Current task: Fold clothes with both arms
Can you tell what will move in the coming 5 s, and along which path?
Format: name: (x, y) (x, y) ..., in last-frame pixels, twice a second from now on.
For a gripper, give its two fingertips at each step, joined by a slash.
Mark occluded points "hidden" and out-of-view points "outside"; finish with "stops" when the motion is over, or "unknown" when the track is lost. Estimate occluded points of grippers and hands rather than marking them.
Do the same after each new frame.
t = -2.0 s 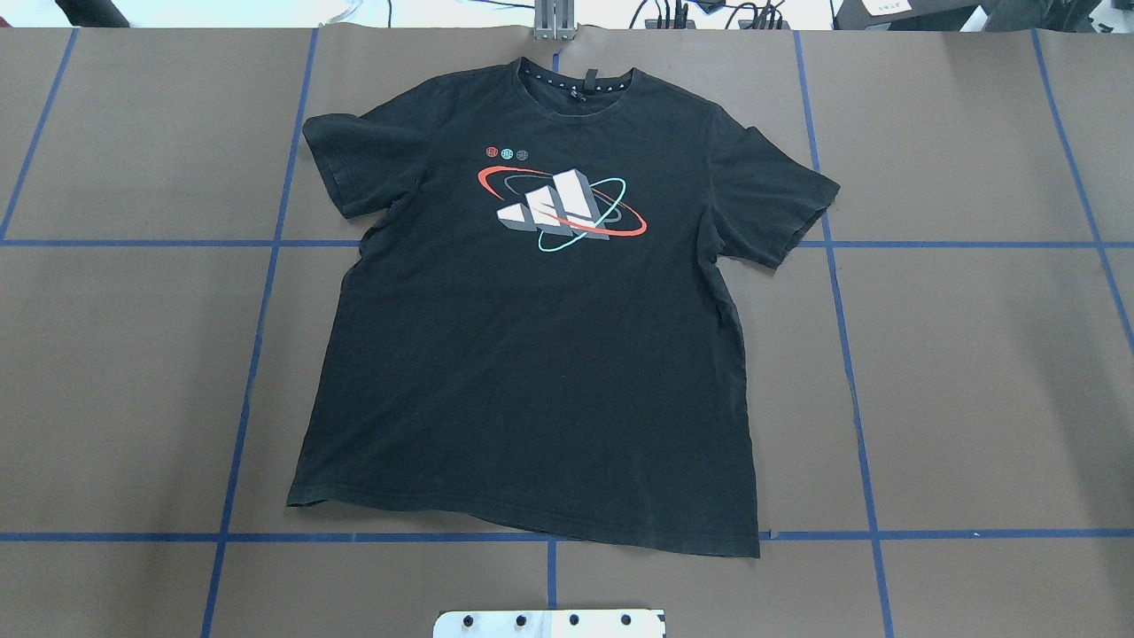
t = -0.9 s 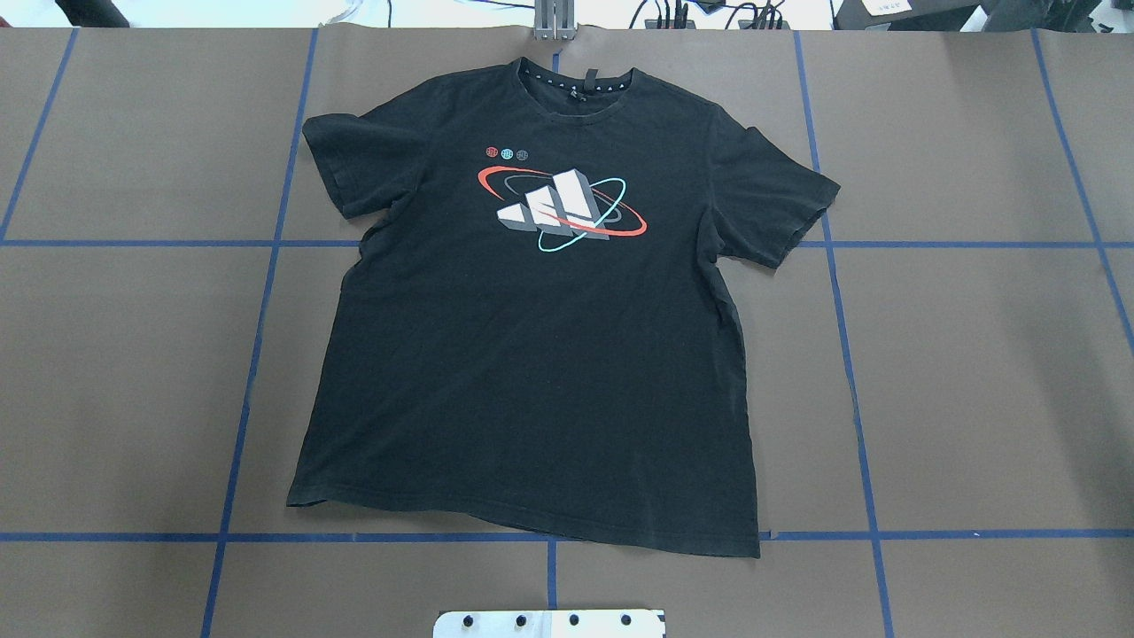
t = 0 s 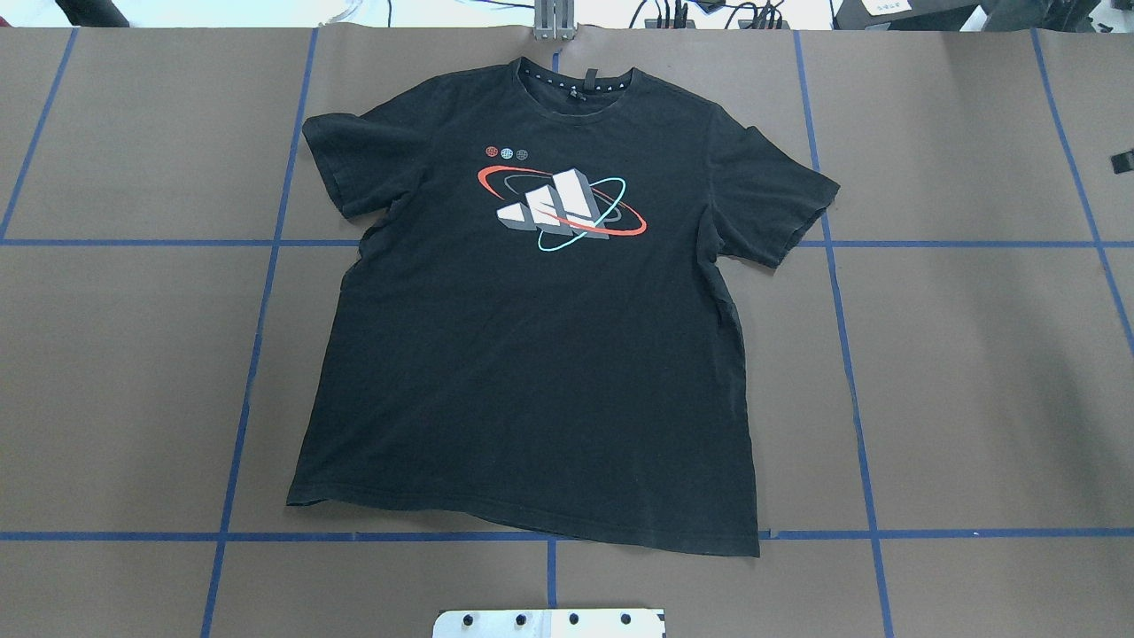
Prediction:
robot's left gripper: outside (122, 31)/(173, 74) (173, 33)/(224, 77) stops
robot's right gripper: (1025, 143)/(1088, 125) (866, 131)/(929, 124) (814, 161)/(870, 160) (811, 185)/(861, 184) (816, 188)/(846, 187) (821, 178)/(821, 178) (793, 153)/(793, 153) (724, 127)/(725, 127) (667, 136)/(667, 136) (646, 155)/(648, 156) (630, 152)/(670, 164)

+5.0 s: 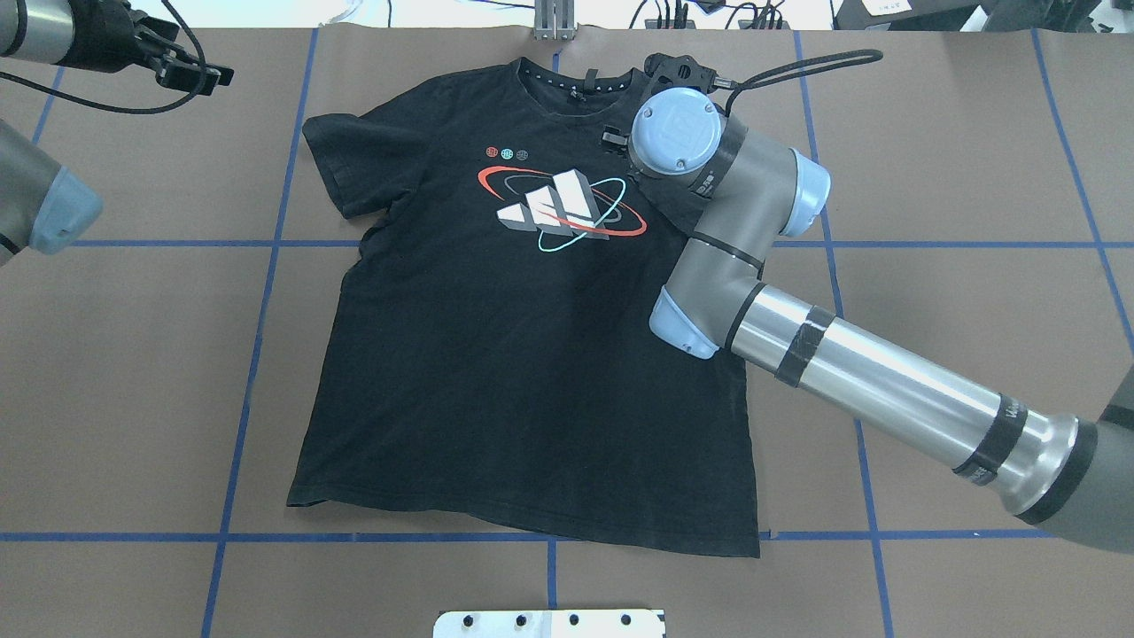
robot's left gripper: (179, 34)/(230, 77) (201, 55)/(254, 83) (235, 56)/(293, 74) (271, 46)/(330, 62) (289, 67)/(345, 84) (288, 96)/(342, 113) (284, 116)/(334, 131) (306, 133)/(335, 142) (321, 140)/(334, 143) (327, 129)/(328, 129) (367, 121)/(368, 121)
robot's right gripper: (630, 153)/(668, 164) (706, 131)/(769, 138) (860, 131)/(926, 126) (998, 167)/(1064, 154) (1029, 176)/(1095, 163) stops

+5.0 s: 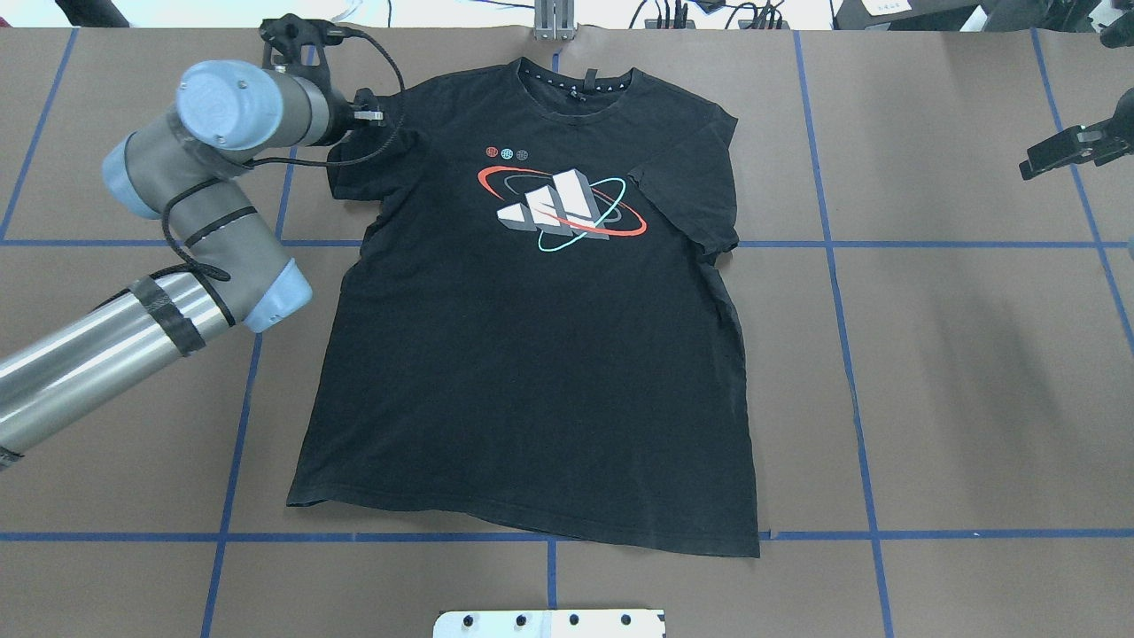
robot's left gripper: (363, 120)/(364, 120) (458, 146)/(460, 146) (476, 147)/(486, 146) (418, 145)/(479, 151) (353, 179)/(419, 194) (308, 230)/(372, 247) (255, 333)/(319, 353) (255, 417)/(318, 434) (269, 480)/(331, 492) (291, 497)/(329, 499) (290, 497)/(325, 499)
robot's right gripper: (1025, 172)/(1091, 159) (1024, 172)/(1091, 159) (1023, 173)/(1089, 160) (999, 170)/(1066, 162) (931, 214)/(1000, 215) (840, 308)/(912, 313) (796, 420)/(870, 424) (783, 454)/(858, 458) stops

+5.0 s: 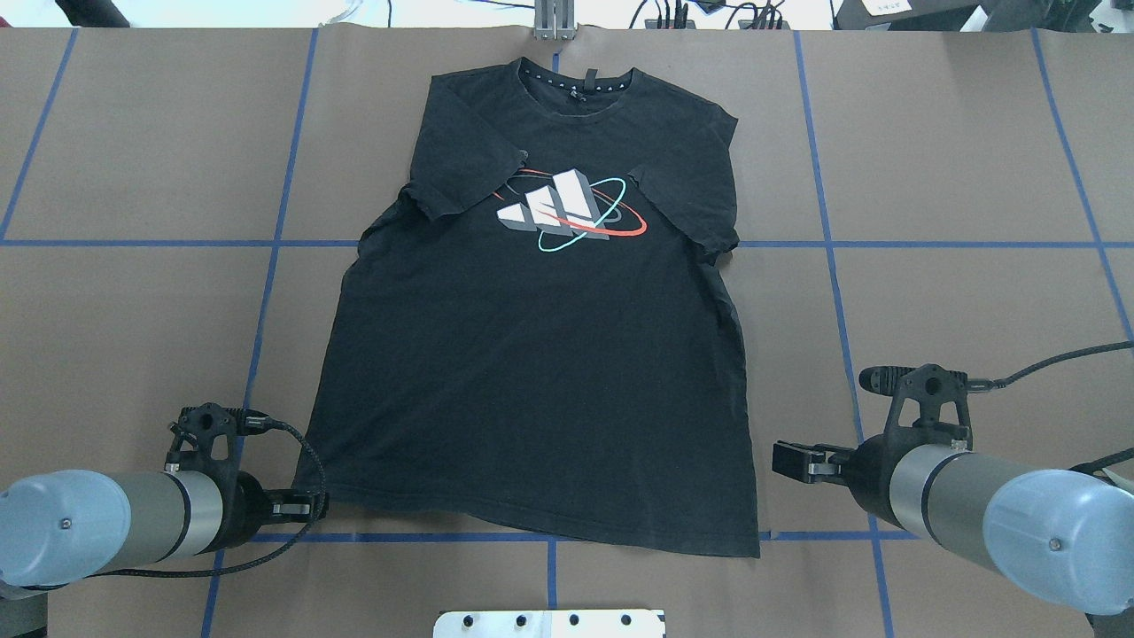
robot's left gripper: (290, 497)/(325, 499) (287, 496)/(321, 498) (286, 496)/(319, 498) (304, 497)/(305, 497) (312, 493)/(313, 493) (317, 490)/(318, 490) (318, 485)/(319, 485) stops
robot's right gripper: (781, 450)/(856, 454) (781, 450)/(856, 454) (781, 450)/(856, 454) (782, 449)/(856, 453) (783, 453)/(857, 457) (747, 483)/(817, 487) (736, 523)/(791, 527) (746, 547)/(780, 549) (746, 562)/(775, 563) (735, 563)/(758, 564) (749, 551)/(765, 552)

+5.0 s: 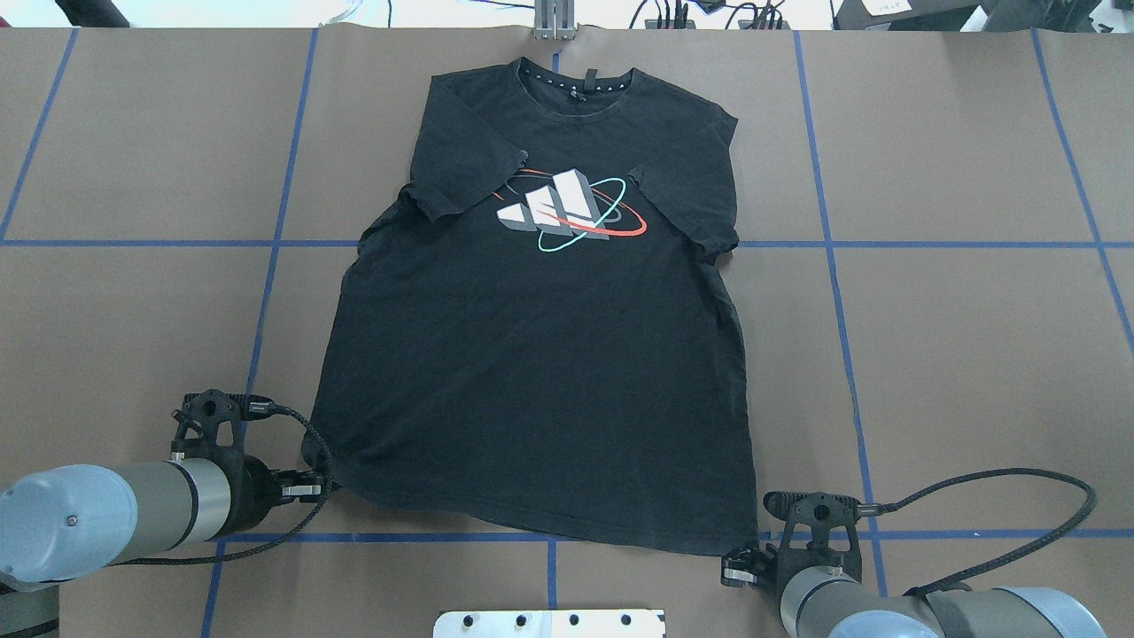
black printed t-shirt: (547, 323) (547, 323) (547, 323) (547, 323) (551, 365) (556, 415) (560, 461) (567, 414) (573, 372) (577, 352) (581, 345)
robot's left gripper: (317, 477)/(318, 477) (316, 475)/(317, 475) (317, 473)/(318, 473) (318, 473)/(319, 473) (302, 425)/(303, 425) (275, 419)/(275, 420) (259, 575)/(260, 576) (337, 440)/(338, 441) (342, 291)/(343, 291) (363, 212)/(364, 212) (384, 197)/(385, 197)
robot's right gripper: (749, 551)/(765, 552) (747, 555)/(766, 556) (733, 551)/(745, 552) (741, 534)/(743, 534) (756, 492)/(758, 492) (743, 592)/(745, 592) outside (789, 544)/(791, 544) (819, 397)/(821, 397) (819, 304)/(820, 304) (815, 279)/(817, 280)

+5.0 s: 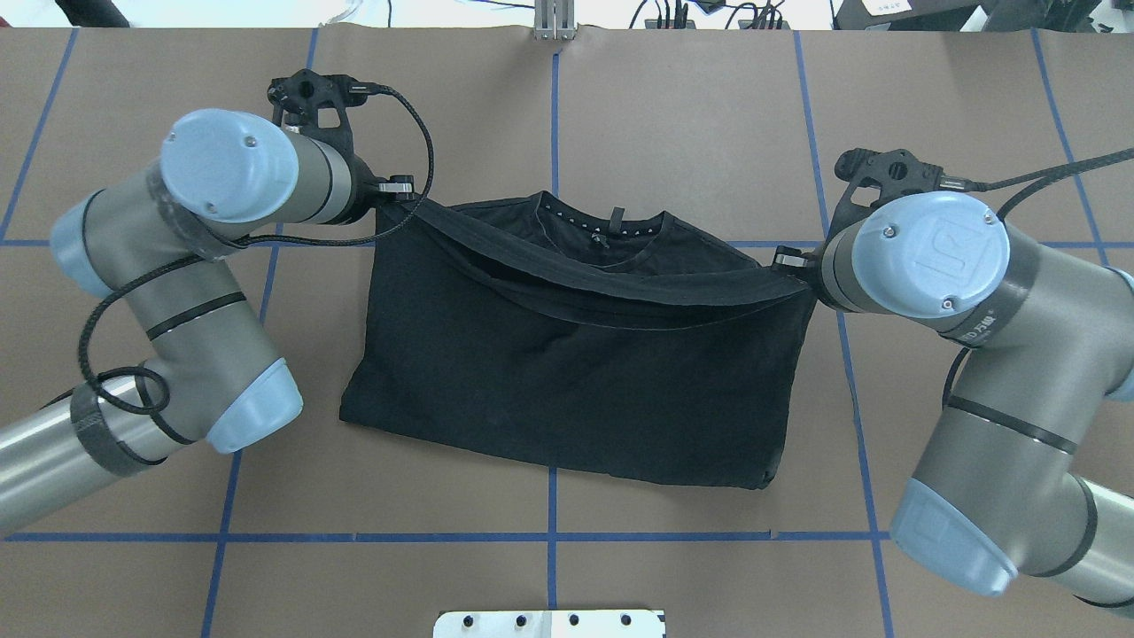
robot's left gripper: (383, 198)/(384, 198) (403, 190)/(403, 190) (408, 185)/(409, 185) (412, 192)/(413, 192) (406, 177)/(432, 182) (348, 202)/(408, 226) (310, 279)/(364, 307) (319, 355)/(368, 381) (348, 390)/(382, 407) (360, 397)/(375, 404) (348, 361)/(349, 361)
robot's right gripper: (816, 279)/(818, 280) (809, 280)/(810, 281) (818, 269)/(820, 269) (821, 274)/(823, 274) (784, 256)/(822, 262) (767, 245)/(840, 252) (773, 272)/(845, 272) (791, 290)/(863, 286) stops

